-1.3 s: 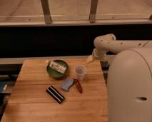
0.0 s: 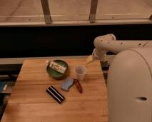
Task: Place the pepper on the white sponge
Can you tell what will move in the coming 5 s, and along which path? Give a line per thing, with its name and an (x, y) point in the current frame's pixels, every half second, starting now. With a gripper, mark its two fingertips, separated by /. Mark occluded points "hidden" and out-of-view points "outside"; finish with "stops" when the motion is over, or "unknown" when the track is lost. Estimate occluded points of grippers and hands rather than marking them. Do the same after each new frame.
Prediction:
robot's right gripper: (87, 63)/(101, 61) (87, 63)/(101, 61) (88, 63)/(102, 61) (90, 69)/(105, 66) (84, 76)/(98, 71) (80, 80)/(93, 74) (78, 82)/(90, 75) (71, 87)/(82, 79) (72, 89)/(84, 82) (73, 90)/(84, 84) (75, 89)/(80, 86)

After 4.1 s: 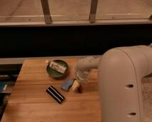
red chili pepper: (78, 86) (78, 86) (77, 86) (77, 85) (77, 82) (75, 82) (68, 84) (63, 85) (63, 85) (64, 84) (64, 85)
robot's right gripper: (73, 90)/(85, 83) (73, 90)/(83, 85) (75, 89)/(79, 87) (76, 88)/(79, 86) (77, 84)/(81, 82) (75, 84)/(78, 82) (68, 86)/(71, 83) (62, 89)/(65, 86) (63, 86)/(66, 84) (62, 88)/(68, 83) (60, 89)/(71, 81)

